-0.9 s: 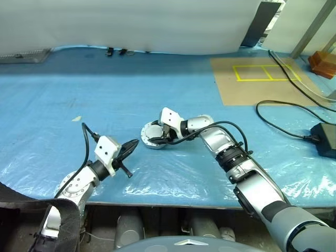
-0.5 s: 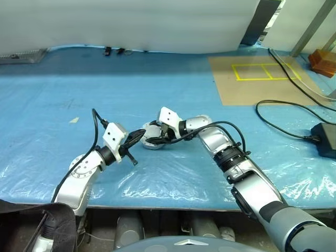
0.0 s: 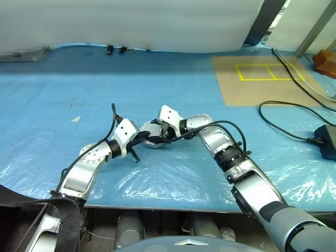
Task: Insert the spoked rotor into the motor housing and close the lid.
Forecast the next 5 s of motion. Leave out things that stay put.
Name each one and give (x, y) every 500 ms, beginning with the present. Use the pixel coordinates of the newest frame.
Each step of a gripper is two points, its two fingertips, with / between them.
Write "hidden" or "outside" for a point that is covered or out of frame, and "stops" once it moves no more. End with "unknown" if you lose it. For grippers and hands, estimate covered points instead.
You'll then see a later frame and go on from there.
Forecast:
round silver motor housing: (154, 135) (154, 135) (153, 135) (152, 135) (150, 132) (147, 128) (137, 106) (131, 107) (126, 109) (129, 108) (132, 107)
left gripper: (149, 132)/(150, 133) (153, 131)/(154, 132) (150, 129)/(152, 131) (147, 128)/(149, 129) (142, 125)/(143, 127) (131, 119)/(132, 119) (123, 119)/(124, 117) (127, 113)/(128, 109) (124, 108)/(124, 100) (126, 108)/(126, 101) (128, 108)/(128, 101)
right gripper: (145, 139)/(151, 122) (149, 139)/(155, 119) (150, 138)/(155, 126) (151, 137)/(156, 134) (155, 134)/(158, 136) (155, 130)/(158, 132) (145, 110)/(149, 114) (140, 112)/(144, 117) (137, 113)/(142, 118) (139, 109)/(143, 114) (140, 104)/(145, 111)

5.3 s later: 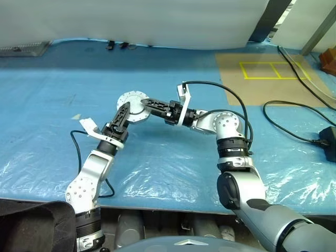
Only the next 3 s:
round silver motor housing: (134, 107) (106, 100) (69, 108) (56, 118) (56, 121) (56, 121) (51, 125)
left gripper: (129, 108)/(129, 102) (101, 102)/(100, 96) (66, 110)/(64, 104) (45, 124)/(40, 118) (49, 121)/(53, 116) (95, 112)/(116, 121) (112, 113)/(132, 127)
right gripper: (141, 101)/(145, 108) (141, 97)/(146, 103) (139, 96)/(144, 101) (138, 97)/(143, 102) (144, 101)/(150, 101) (160, 122)/(169, 111) (161, 129)/(171, 112)

